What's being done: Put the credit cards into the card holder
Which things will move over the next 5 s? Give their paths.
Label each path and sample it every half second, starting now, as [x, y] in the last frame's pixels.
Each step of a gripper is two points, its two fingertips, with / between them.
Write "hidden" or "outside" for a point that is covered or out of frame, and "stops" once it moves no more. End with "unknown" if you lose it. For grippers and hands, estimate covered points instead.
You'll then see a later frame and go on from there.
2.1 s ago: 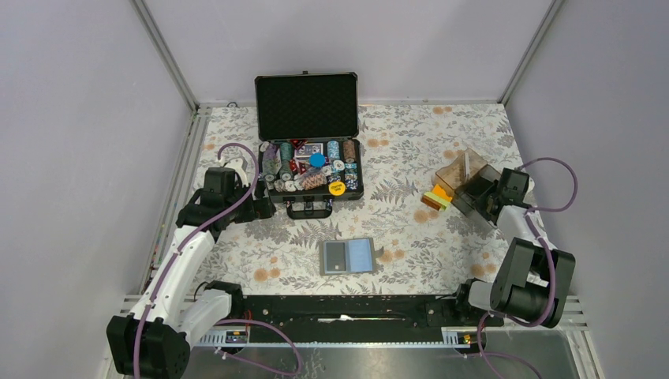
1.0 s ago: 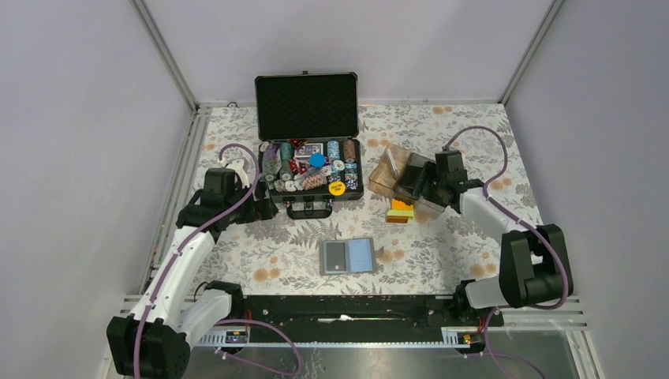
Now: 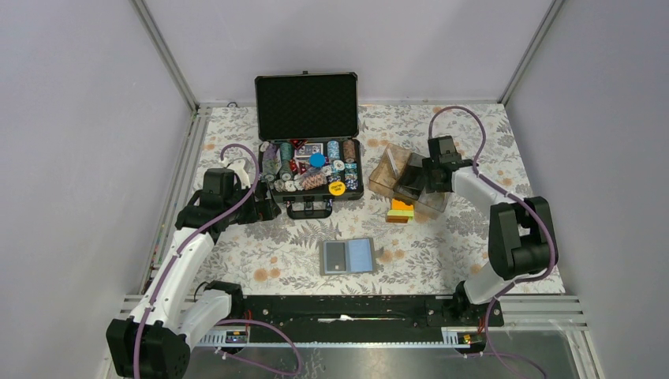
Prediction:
gold credit card: hidden hidden hidden [443, 189] [443, 189] [443, 189] [445, 188] [445, 187] [443, 181] [430, 178] [396, 206]
robot's left gripper: [252, 214]/[279, 210] [252, 214]/[280, 210] [252, 214]/[280, 210] [253, 214]/[280, 210] [253, 214]/[281, 210] [253, 214]/[281, 210] [253, 214]/[281, 210] [253, 214]/[281, 210] [256, 214]/[283, 211] [283, 231]/[306, 226] [312, 256]/[330, 250]
robot's right gripper: [435, 188]/[454, 185] [439, 186]/[456, 182] [442, 181]/[452, 178] [442, 179]/[452, 176] [440, 180]/[450, 177] [443, 180]/[453, 176] [446, 177]/[453, 175] [447, 175]/[451, 174] [446, 168]/[446, 168] [429, 173]/[429, 173] [365, 231]/[365, 231]

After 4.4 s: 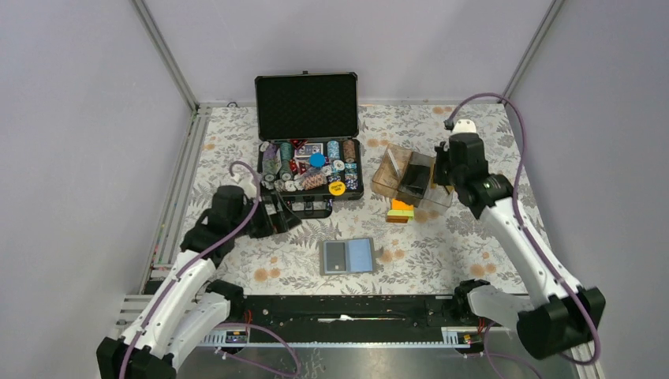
gold credit card: [435, 174] [400, 202] [366, 231] [349, 245] [350, 246] [349, 252] [348, 256] [350, 260] [344, 261] [336, 263] [337, 266]
robot's left gripper: [277, 226]/[300, 220] [311, 255]/[330, 250] [313, 254]/[328, 249] [313, 253]/[328, 249] [315, 253]/[328, 249] [317, 253]/[327, 250] [318, 254]/[327, 251] [319, 254]/[326, 252] stops
robot's right gripper: [436, 169]/[436, 169] [370, 226]/[370, 226] [354, 241]/[354, 241] [357, 240]/[357, 240] [357, 241]/[357, 241] [355, 246]/[355, 246] [355, 253]/[355, 253] [359, 255]/[359, 255] [352, 257]/[352, 257] [343, 259]/[343, 259] [342, 262]/[349, 263]

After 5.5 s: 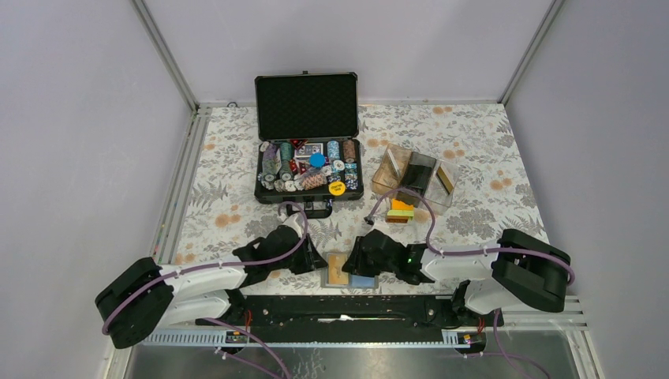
robot's left gripper: [322, 265]/[327, 264] [323, 264]/[327, 263] [310, 257]/[328, 251] [261, 202]/[289, 196] [240, 197]/[271, 194] stops
robot's right gripper: [343, 268]/[347, 268] [338, 268]/[344, 269] [330, 247]/[347, 247] [403, 183]/[429, 184] [436, 172]/[454, 168] [444, 178]/[459, 172] [449, 176]/[458, 172] stops

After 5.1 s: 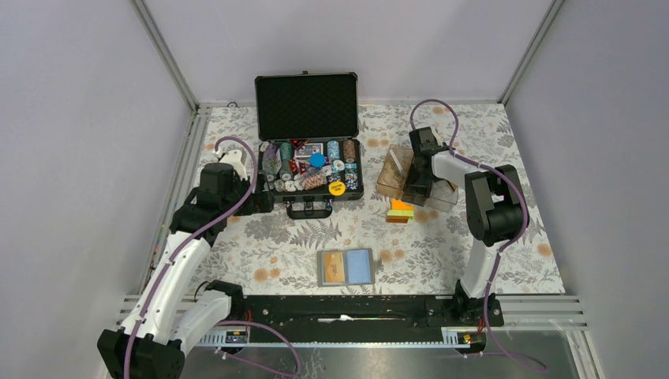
gold credit card with black stripe: [448, 180] [449, 180] [450, 180] [450, 179] [433, 171] [383, 181] [328, 204] [330, 210] [330, 216] [330, 222] [333, 250]
robot's left gripper: [243, 201]/[273, 198] [244, 201]/[274, 199] [244, 202]/[274, 199] [245, 202]/[275, 200] [255, 203]/[283, 199] [313, 218]/[326, 219] [327, 214]/[330, 217] [313, 213]/[322, 217] [324, 217]/[325, 218] [326, 220]/[326, 220] [330, 251]/[330, 251]
robot's right gripper: [450, 175]/[457, 172] [452, 175]/[458, 172] [453, 173]/[457, 172] [452, 171]/[453, 171] [442, 161]/[442, 161] [362, 196]/[362, 196] [332, 204]/[332, 204] [337, 208]/[337, 208] [335, 215]/[335, 215] [339, 219]/[347, 215] [361, 256]/[377, 251]

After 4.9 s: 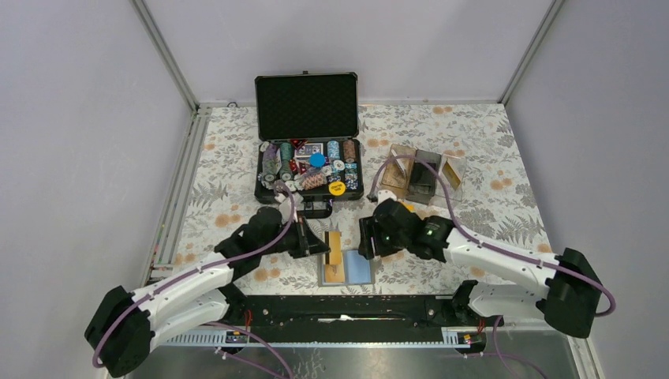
gold credit card with black stripe: [332, 248] [338, 265] [340, 263] [340, 265] stops
robot's left gripper: [329, 248]/[329, 248] [336, 265]/[336, 265] [338, 262]/[339, 262] [337, 265]/[338, 265] [339, 265]/[339, 265] stops
robot's right gripper: [359, 251]/[376, 246] [373, 260]/[386, 257] [381, 261]/[381, 261] stops

